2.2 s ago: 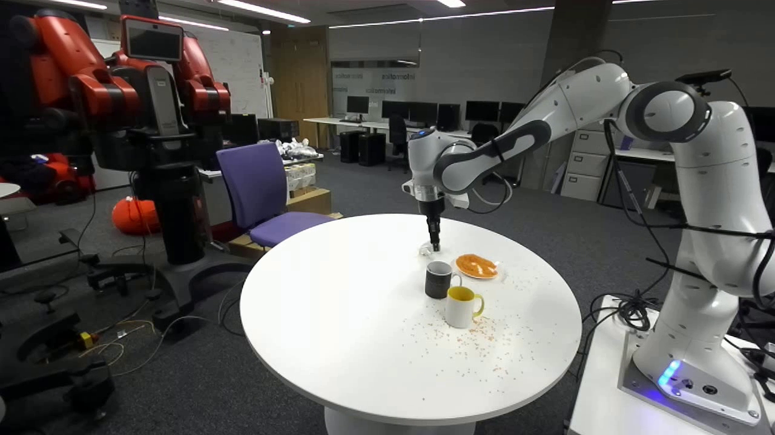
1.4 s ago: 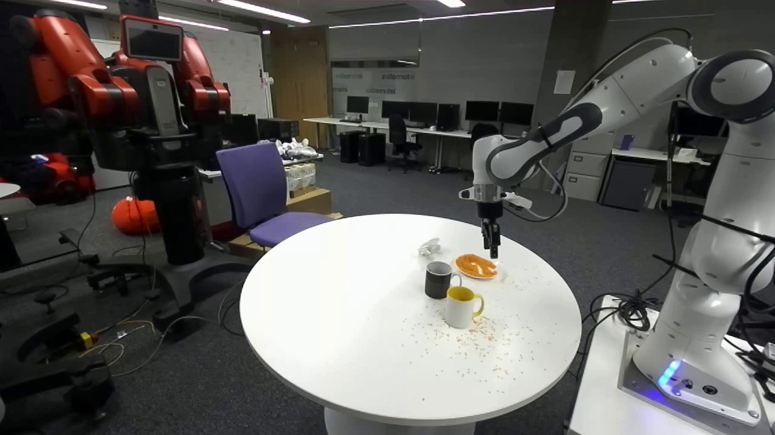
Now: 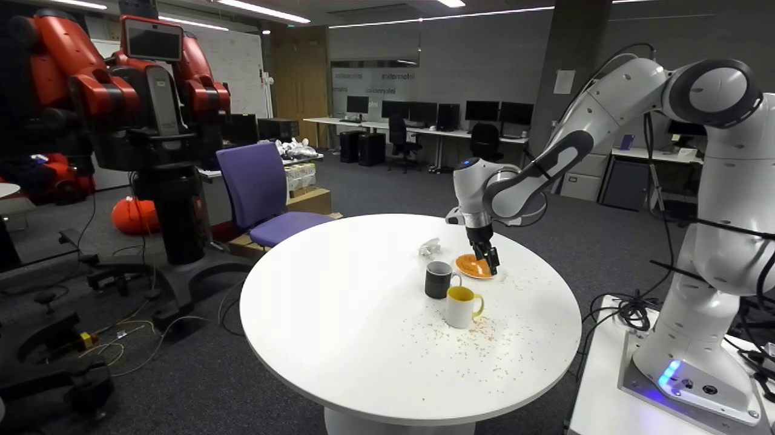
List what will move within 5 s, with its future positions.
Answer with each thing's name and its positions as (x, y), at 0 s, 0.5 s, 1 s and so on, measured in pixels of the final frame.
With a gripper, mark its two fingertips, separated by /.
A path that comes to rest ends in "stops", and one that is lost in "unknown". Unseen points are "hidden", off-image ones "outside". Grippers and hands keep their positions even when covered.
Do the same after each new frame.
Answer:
white mug with yellow interior and handle: (461, 307) (461, 307) (459, 306) (456, 305) (452, 304) (446, 292) (459, 267) (472, 242) (476, 233) (465, 232) (452, 234)
gripper: (479, 259)/(493, 274) (470, 275)/(480, 292) (465, 285)/(475, 302) (465, 293)/(471, 303) (466, 297)/(468, 300) (458, 286)/(460, 289) (455, 269)/(457, 271) (481, 234)/(483, 236) (489, 221)/(490, 224) (476, 225)/(478, 228) (464, 228)/(465, 232)

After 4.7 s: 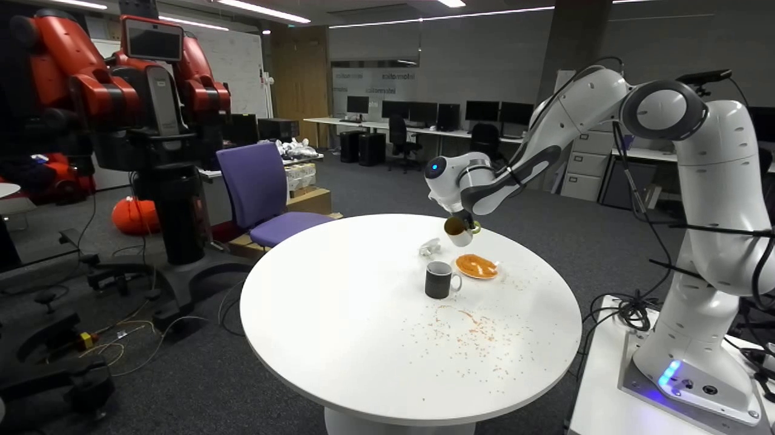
white mug with yellow interior and handle: (459, 231) (445, 236) (440, 238) (441, 238) (442, 237) (447, 237) (454, 237) stops
gripper: (471, 223)/(472, 227) (457, 234)/(457, 238) (452, 234)/(452, 238) (454, 238)/(454, 242) (455, 234)/(456, 238) (460, 226)/(461, 230) (467, 225)/(469, 229) stops

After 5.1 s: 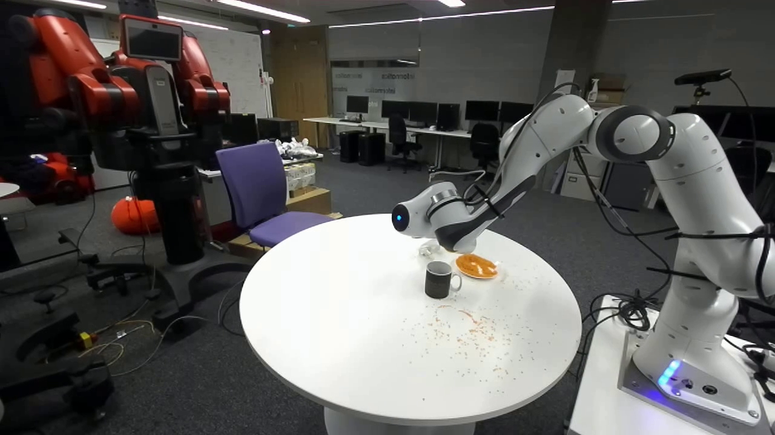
gripper: (464, 227)/(468, 229) (463, 225)/(467, 227) (459, 226)/(463, 228) (454, 228)/(458, 229) (453, 226)/(457, 228) (452, 228)/(456, 229) (450, 229)/(454, 230) (448, 227)/(452, 227) (446, 227)/(451, 227) stops

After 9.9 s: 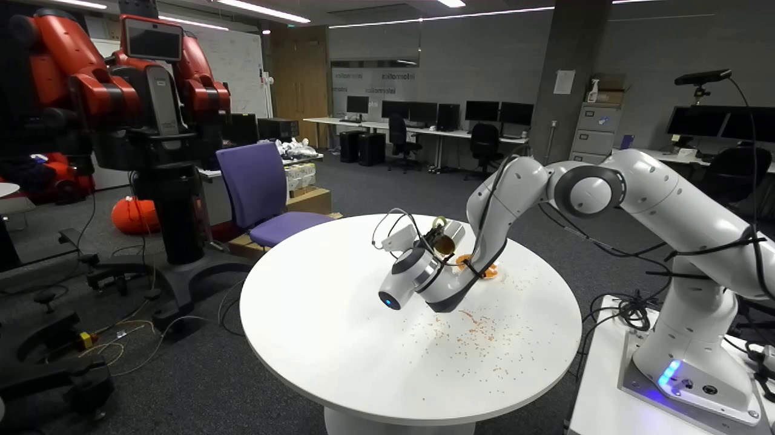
white mug with yellow interior and handle: (447, 237) (446, 236) (446, 235) (445, 234) (444, 232) (443, 231) (443, 230) (443, 229) (442, 227) (442, 223) (444, 214)
gripper: (435, 227)/(439, 225) (435, 227)/(438, 225) (433, 226)/(437, 224) (432, 225)/(435, 223) (430, 224)/(433, 222) (429, 224)/(432, 221) (429, 225)/(431, 222) (428, 224)/(431, 222) (427, 223)/(429, 220) (428, 217)/(431, 215) (431, 204)/(435, 202)

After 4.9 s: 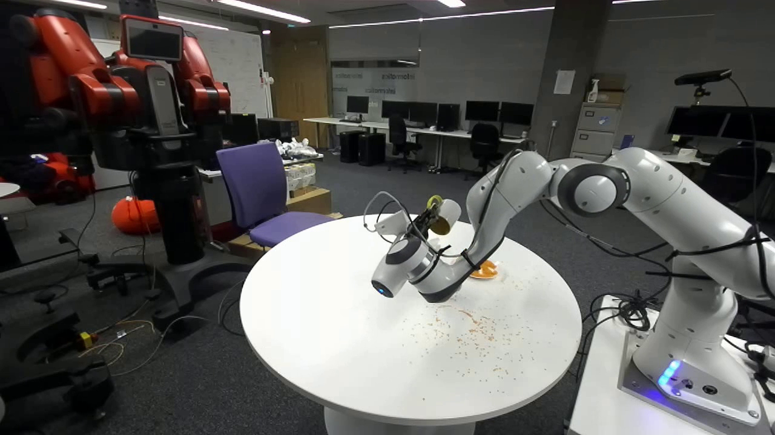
white mug with yellow interior and handle: (443, 215) (447, 204) (445, 205) (437, 224) (411, 255) (373, 274) (361, 276) (372, 275) (400, 277) (427, 289) (438, 296)
gripper: (430, 206)/(434, 204) (438, 189)/(442, 188) (444, 190)/(448, 191) (441, 204)/(445, 205) (417, 240)/(421, 242) (384, 262)/(387, 265) (372, 272)/(373, 276) (386, 275)/(386, 279) (416, 277)/(417, 281) (444, 287)/(445, 290) (455, 285)/(456, 288)

